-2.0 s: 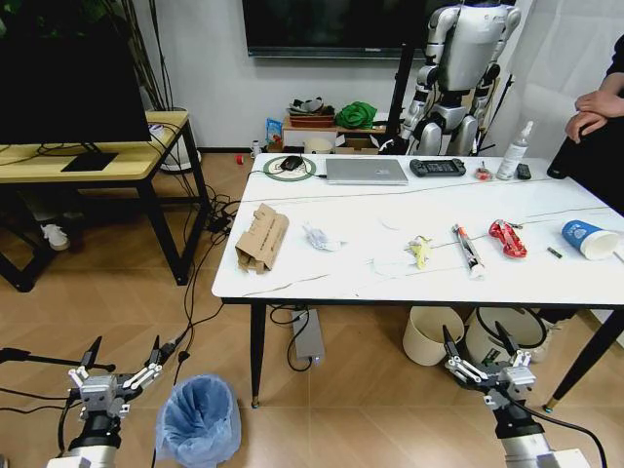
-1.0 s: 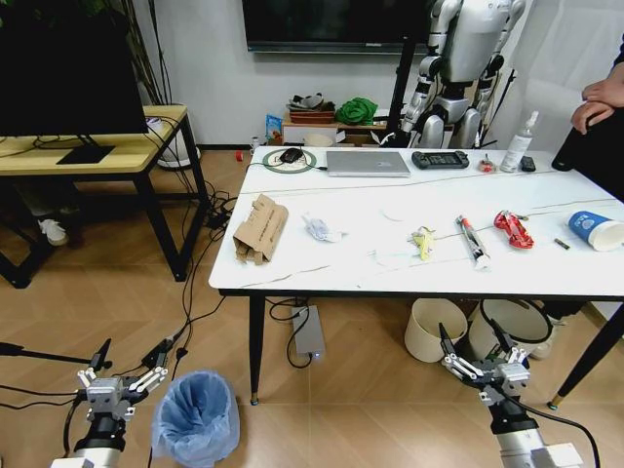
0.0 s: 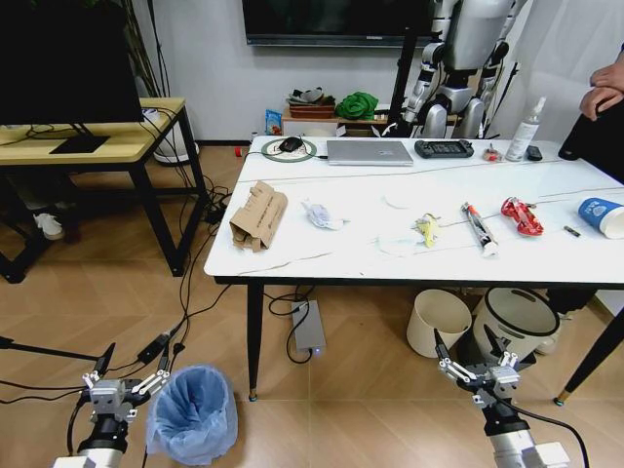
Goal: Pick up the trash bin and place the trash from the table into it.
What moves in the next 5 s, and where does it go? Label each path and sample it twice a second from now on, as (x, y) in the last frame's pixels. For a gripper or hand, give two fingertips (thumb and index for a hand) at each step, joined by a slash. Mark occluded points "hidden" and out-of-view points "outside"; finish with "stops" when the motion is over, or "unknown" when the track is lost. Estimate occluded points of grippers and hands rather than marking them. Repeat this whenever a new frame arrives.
trash bin with blue liner: (192, 415) (190, 412) (188, 410) (187, 408) (185, 406) (184, 403) (183, 401) (181, 398) (178, 395) (175, 393) (172, 390)
crushed brown cardboard box: (258, 216) (257, 210) (256, 202) (256, 195) (254, 186) (252, 177) (251, 169) (249, 158) (248, 148) (247, 138) (245, 129)
crumpled white paper: (323, 215) (323, 208) (324, 201) (324, 194) (324, 185) (325, 176) (325, 168) (325, 157) (326, 147) (327, 137) (327, 126)
hand on the left: (598, 110)/(593, 120) (604, 102)/(599, 112) (609, 96)/(604, 106) (614, 88)/(608, 99) (620, 80)/(614, 90) (622, 73)/(619, 82) (622, 66)/(622, 74) (622, 54)/(622, 61) outside outside outside
hand on the right: (595, 73)/(591, 83) (600, 65)/(596, 75) (605, 58)/(602, 67) (610, 50)/(607, 60) (616, 42)/(612, 51) (620, 34)/(617, 43) outside outside outside outside outside

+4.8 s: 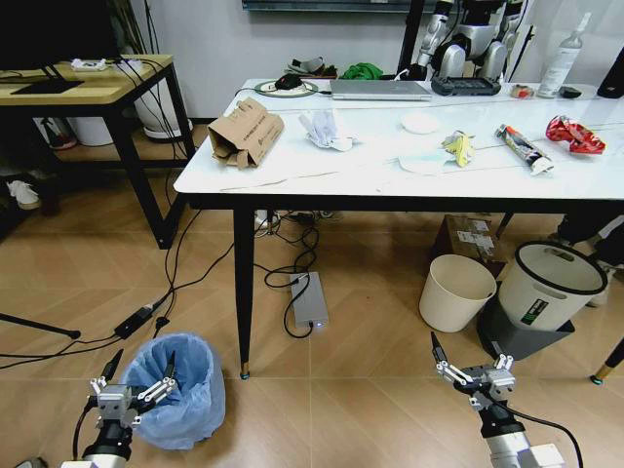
trash bin with blue liner: (174, 391) (171, 388) (171, 388) (171, 388) (171, 388) (171, 388) (173, 389) (180, 391) (199, 390) (217, 390) (233, 390)
crushed brown cardboard box: (246, 133) (244, 123) (244, 123) (245, 124) (245, 124) (245, 124) (245, 124) (245, 125) (246, 133) (247, 141) (248, 149)
crumpled white paper: (327, 131) (328, 120) (328, 120) (328, 121) (328, 121) (328, 121) (328, 121) (328, 123) (327, 131) (327, 139) (326, 147)
robot's left gripper: (124, 352)/(170, 353) (120, 351)/(167, 352) (62, 369)/(110, 356) (93, 387)/(130, 371) (101, 388)/(135, 371) (120, 385)/(141, 376) (131, 383)/(132, 382) (136, 380)/(136, 380) (166, 382)/(166, 382) (175, 368)/(175, 368) (195, 363)/(195, 363)
robot's right gripper: (478, 331)/(436, 337) (475, 330)/(434, 336) (449, 335)/(410, 343) (445, 337)/(406, 346) (441, 336)/(403, 345) (440, 334)/(402, 344) (439, 334)/(401, 343) (437, 334)/(399, 343) (441, 337)/(402, 347) (471, 345)/(430, 351) (518, 350)/(471, 352)

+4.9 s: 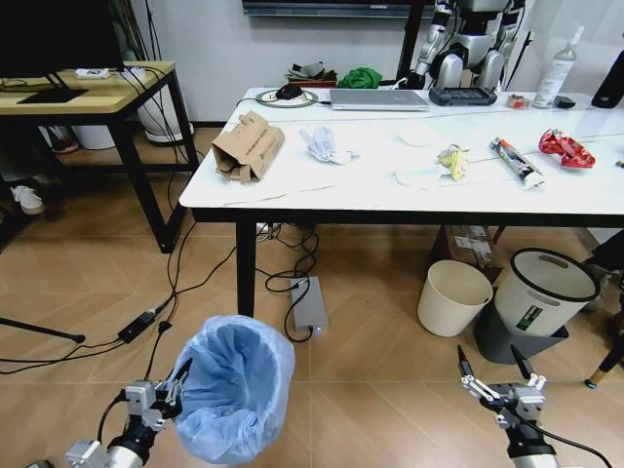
trash bin with blue liner: (232, 389) (235, 396) (238, 403) (242, 409) (246, 407) (247, 407) stops
crushed brown cardboard box: (248, 147) (249, 157) (251, 167) (253, 176) (254, 184) (255, 192) (256, 200) (257, 208) (258, 215) (260, 222) (261, 228)
crumpled white paper: (327, 145) (326, 155) (325, 165) (325, 175) (324, 183) (324, 191) (323, 199) (323, 207) (322, 214) (322, 221) (322, 228)
hand on the left: outside outside outside (622, 68)/(619, 74) (620, 75)/(613, 82) (615, 82)/(608, 89) (610, 89)/(603, 97) (605, 97)/(599, 104) (601, 104)/(595, 111) (596, 112)/(591, 119) (591, 119)/(587, 125)
robot's left gripper: (189, 361)/(189, 361) (204, 370)/(204, 370) (197, 383)/(197, 383) (195, 383)/(195, 383) (202, 381)/(202, 381) stops
robot's right gripper: (510, 349)/(464, 351) (523, 350)/(475, 351) (519, 344)/(472, 343) (535, 342)/(485, 340) (529, 342)/(481, 341) (526, 344)/(478, 344) (526, 343)/(478, 343) (525, 343)/(477, 343) stops

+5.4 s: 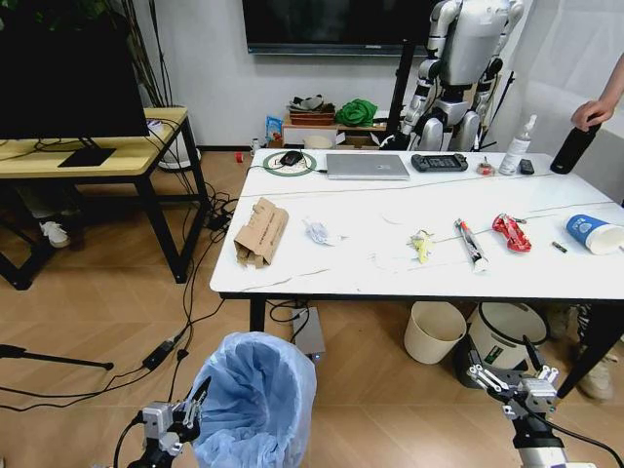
trash bin with blue liner: (253, 408) (253, 407) (253, 406) (253, 405) (253, 403) (237, 401) (195, 408) (156, 412) (157, 406) (158, 400) (159, 397)
crushed brown cardboard box: (261, 233) (262, 240) (263, 245) (264, 250) (264, 255) stops
crumpled white paper: (321, 233) (321, 239) (320, 245) (320, 250) (320, 255) stops
hand on the left: (587, 124)/(583, 131) (583, 131)/(579, 137) (578, 138)/(575, 143) (574, 144)/(571, 150) (570, 149)/(567, 155) stops
robot's left gripper: (206, 380)/(206, 380) (206, 380)/(206, 380) (205, 379)/(205, 379) (205, 378)/(205, 378) (206, 375)/(206, 375) (193, 372)/(194, 372) (144, 390)/(144, 390) (103, 398)/(103, 398) (95, 399)/(95, 399) (98, 389)/(98, 389) (103, 382)/(103, 382)
robot's right gripper: (521, 339)/(473, 340) (520, 339)/(472, 340) (519, 339)/(471, 340) (518, 338)/(470, 340) (517, 339)/(470, 340) (502, 330)/(457, 331) (442, 265)/(407, 273) (368, 226)/(334, 236) (274, 218)/(238, 232) (271, 245)/(240, 266) (281, 251)/(253, 273)

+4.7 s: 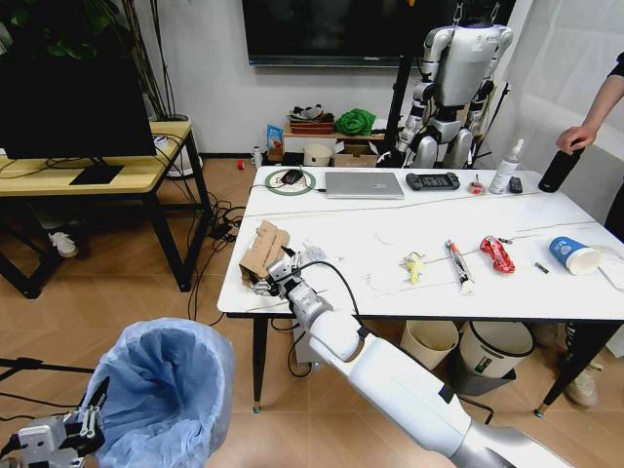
trash bin with blue liner: (159, 398) (160, 397) (160, 397) (161, 398) (162, 399) (173, 396) (191, 391) (204, 388) (211, 387) (210, 384) (204, 380)
crushed brown cardboard box: (264, 255) (264, 255) (265, 255) (267, 253) (269, 250) (264, 249) (255, 247) (233, 263) (192, 304) (175, 328) (175, 341)
robot's left gripper: (103, 382)/(103, 382) (103, 382)/(103, 382) (102, 381)/(102, 381) (100, 385)/(101, 385) (102, 386)/(102, 386) (113, 376)/(113, 376) (153, 353)/(153, 353) (153, 362)/(153, 362) (162, 363)/(163, 363) (164, 366)/(164, 366) (153, 359)/(153, 359)
robot's right gripper: (280, 250)/(251, 271) (278, 253)/(251, 274) (279, 252)/(253, 274) (280, 254)/(268, 265) (276, 262)/(276, 262) (282, 252)/(282, 252) (312, 245)/(312, 245) (253, 273)/(253, 273) (220, 323)/(220, 323) (219, 335)/(219, 335) (229, 337)/(220, 348)

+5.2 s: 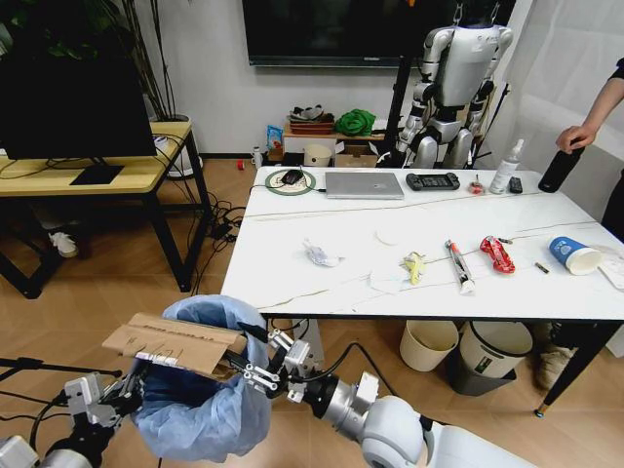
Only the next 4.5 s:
trash bin with blue liner: (202, 378) (204, 378) (206, 377) (212, 377) (215, 379) (214, 376) stops
crushed brown cardboard box: (175, 346) (184, 357) (192, 368) (202, 374) (205, 376) (202, 374) stops
crumpled white paper: (320, 255) (320, 255) (320, 255) (320, 255) (320, 255) (320, 255) (319, 255) (317, 249) (296, 240) (208, 299)
hand on the left: (571, 147)/(568, 153) (574, 149)/(568, 155) (576, 151)/(568, 158) (586, 153)/(588, 163) (594, 149)/(601, 156) stops
robot's left gripper: (150, 358)/(150, 358) (151, 358)/(151, 358) (152, 358)/(152, 358) (160, 358)/(160, 358) stops
robot's right gripper: (240, 330)/(225, 349) (262, 322)/(232, 363) (286, 307)/(257, 349) (346, 260)/(315, 277) (376, 247)/(346, 257) (329, 249)/(302, 260) (319, 248)/(301, 257) (318, 252)/(313, 254) (289, 213)/(289, 213) (204, 288)/(204, 288)

